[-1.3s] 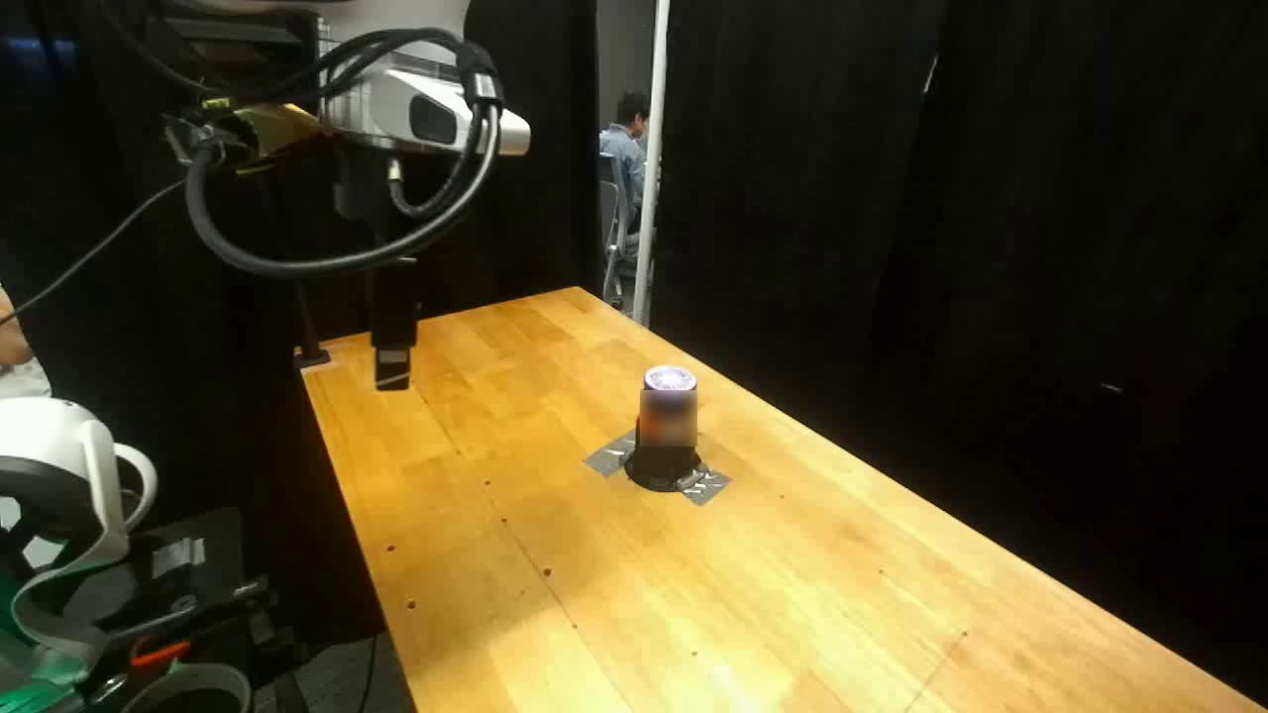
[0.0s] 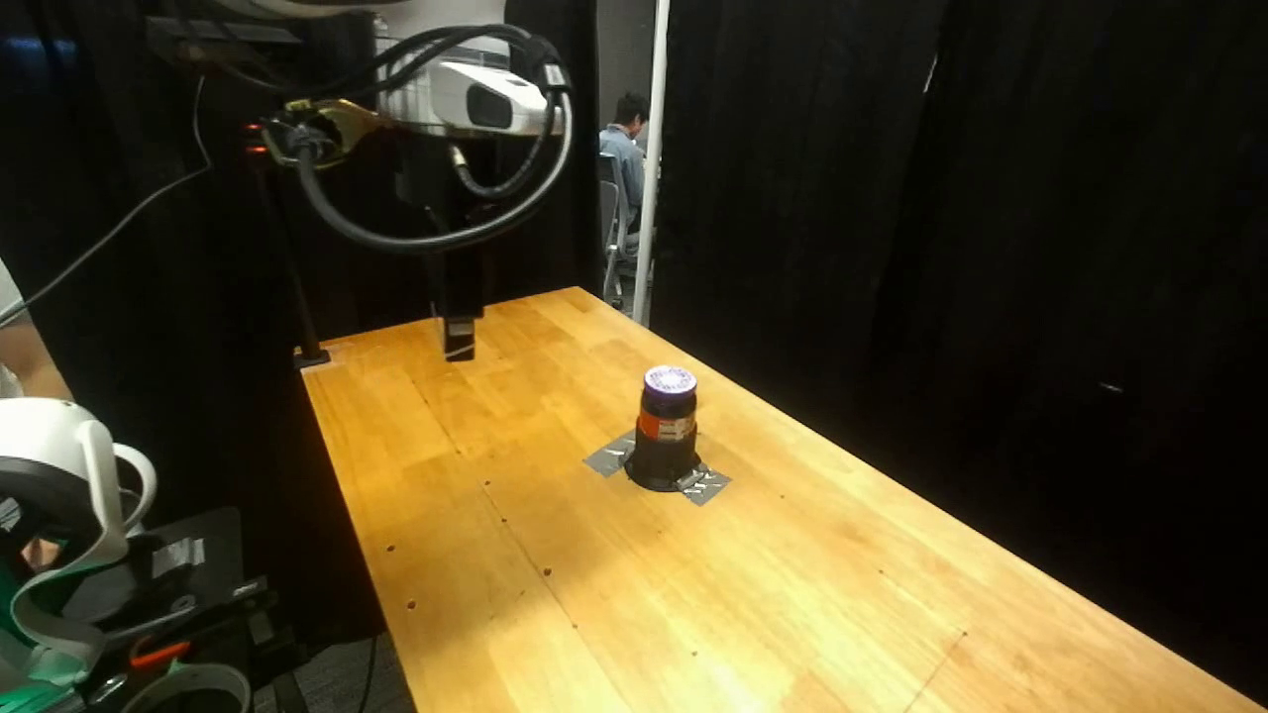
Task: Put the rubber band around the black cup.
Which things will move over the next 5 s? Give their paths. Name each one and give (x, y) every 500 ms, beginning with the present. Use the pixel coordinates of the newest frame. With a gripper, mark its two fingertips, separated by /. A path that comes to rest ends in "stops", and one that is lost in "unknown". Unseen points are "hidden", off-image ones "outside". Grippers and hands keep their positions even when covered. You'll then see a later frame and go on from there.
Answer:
white rubber band: (460, 351) (567, 351) (675, 351) (712, 376) (710, 395) (695, 405) (688, 408) (675, 407) (663, 421) (657, 424) (651, 418)
gripper: (458, 359)/(445, 318) (600, 330)/(568, 297) (680, 352)/(644, 321) (717, 385)/(682, 353) (710, 406)/(675, 373) (693, 414)/(658, 378) (686, 421)/(651, 383) (678, 424)/(642, 385) (649, 442)/(613, 402) (641, 442)/(619, 414) (619, 434)/(616, 431)

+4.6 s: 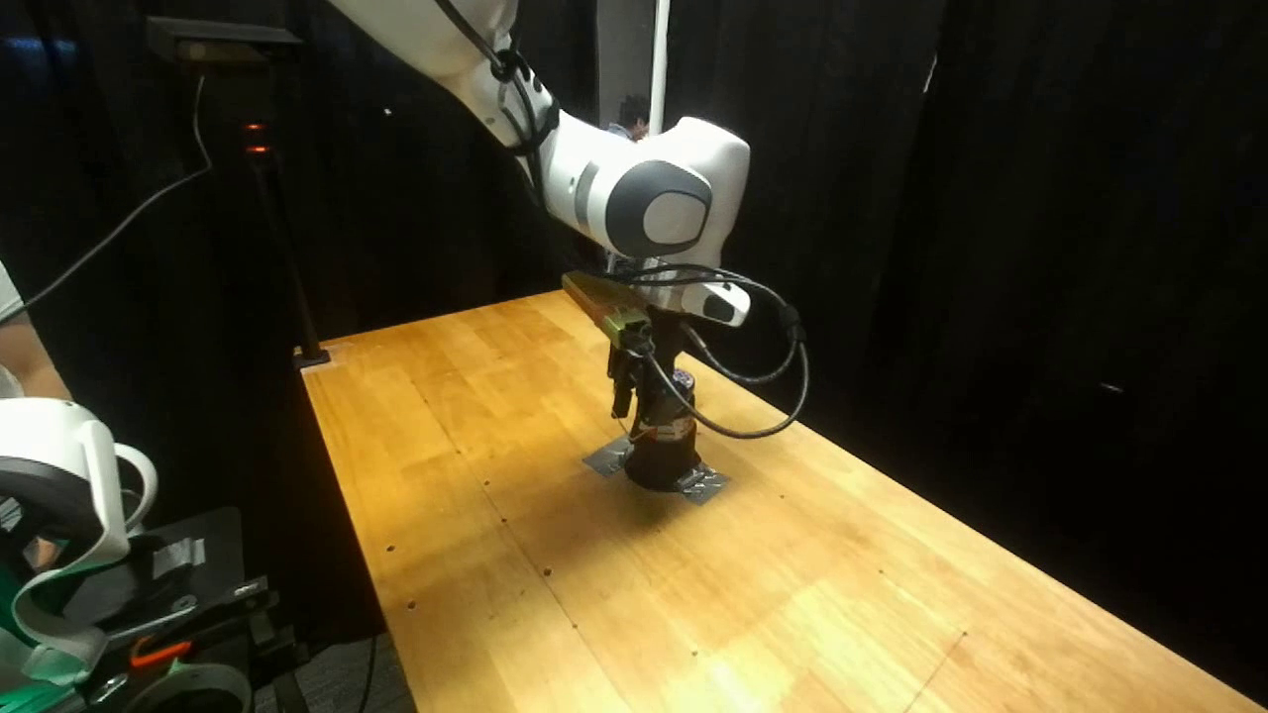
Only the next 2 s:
gripper: (636, 441)/(618, 418) (619, 432)/(617, 430) (618, 434)/(616, 429) (633, 426)/(631, 421) (629, 409)/(627, 404)

